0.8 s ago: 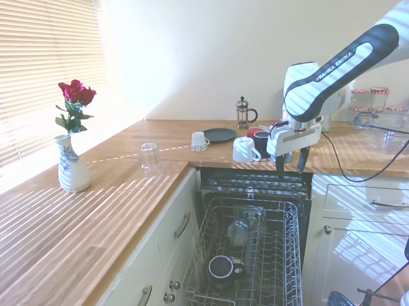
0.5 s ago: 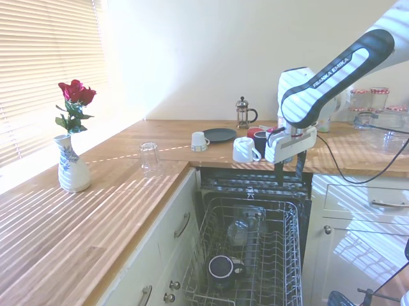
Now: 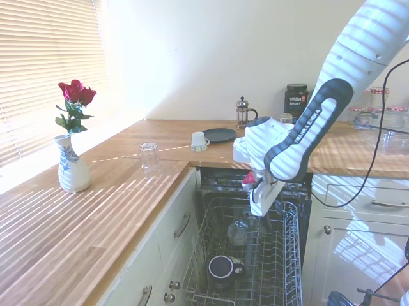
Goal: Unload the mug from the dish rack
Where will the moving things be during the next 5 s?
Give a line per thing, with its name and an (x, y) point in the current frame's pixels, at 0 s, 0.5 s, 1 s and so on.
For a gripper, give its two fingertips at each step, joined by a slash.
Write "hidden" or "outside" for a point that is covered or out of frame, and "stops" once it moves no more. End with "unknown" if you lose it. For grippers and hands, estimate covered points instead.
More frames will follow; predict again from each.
dark blue mug with white lettering: (224, 272) (224, 272) (224, 272) (224, 272) (224, 272) (224, 272) (223, 271) (221, 270) (218, 268) (217, 258) (214, 244)
gripper: (279, 213)/(269, 228) (261, 237)/(260, 255) (253, 248)/(256, 266) (247, 262)/(249, 280) (240, 267)/(243, 286) (240, 272)/(242, 288) (238, 275)/(239, 283) (238, 276)/(238, 279) (237, 267)/(237, 270) (233, 258)/(233, 259) (226, 234)/(226, 236)

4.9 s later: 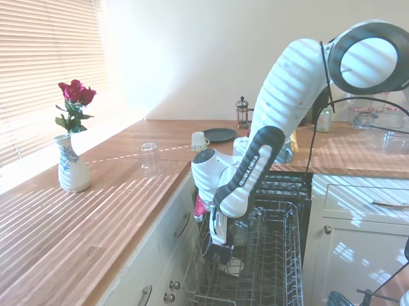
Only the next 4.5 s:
dark blue mug with white lettering: (216, 250) (207, 222) (197, 200) (185, 184) (169, 175) (148, 179) (136, 185) (135, 191) stops
gripper: (227, 240)/(227, 242) (218, 211)/(217, 212) (206, 189)/(205, 190) (201, 178)/(200, 179) (184, 160)/(183, 161) (159, 168)/(158, 170) (146, 180)/(145, 181) (151, 198)/(149, 199) (148, 199)/(146, 201) (155, 180)/(145, 188)

